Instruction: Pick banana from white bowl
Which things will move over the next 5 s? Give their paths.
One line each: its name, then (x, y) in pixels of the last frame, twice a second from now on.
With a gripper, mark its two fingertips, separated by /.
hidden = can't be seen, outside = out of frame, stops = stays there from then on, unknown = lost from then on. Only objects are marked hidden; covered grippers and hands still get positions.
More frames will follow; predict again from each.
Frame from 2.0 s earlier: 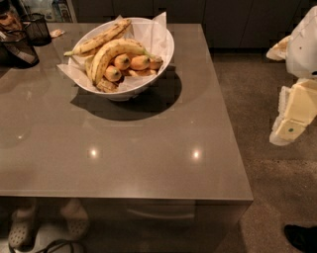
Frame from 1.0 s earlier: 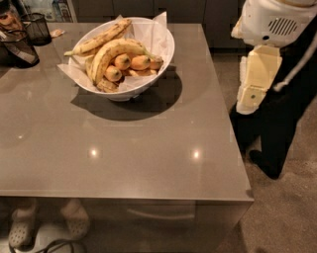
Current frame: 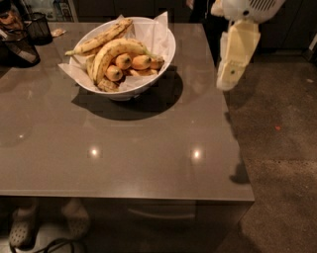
robot gripper: (224, 87)/(213, 12) (202, 73)/(191, 3) (192, 68)/(187, 1) (169, 58)/(162, 2) (146, 47)/(138, 4) (142, 43)/(134, 5) (138, 38)/(130, 7) (136, 41)/(131, 12) (131, 43)/(129, 16) (128, 47)/(127, 20) (127, 51)/(126, 25)

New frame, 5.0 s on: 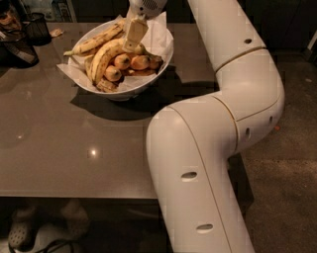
spotted yellow banana: (114, 52) (114, 53) (114, 53) (114, 52) (116, 49) (117, 47) (117, 46) (119, 46) (123, 46) (128, 47) (135, 49)
robot gripper: (127, 51)/(126, 25) (127, 58)/(127, 32) (128, 57)/(128, 36) (128, 54)/(127, 36) (128, 49)/(128, 32) (128, 45)/(128, 27) (127, 44)/(127, 26) (129, 44)/(129, 26) (134, 43)/(134, 26) (140, 43)/(141, 26) (147, 45)/(149, 28)

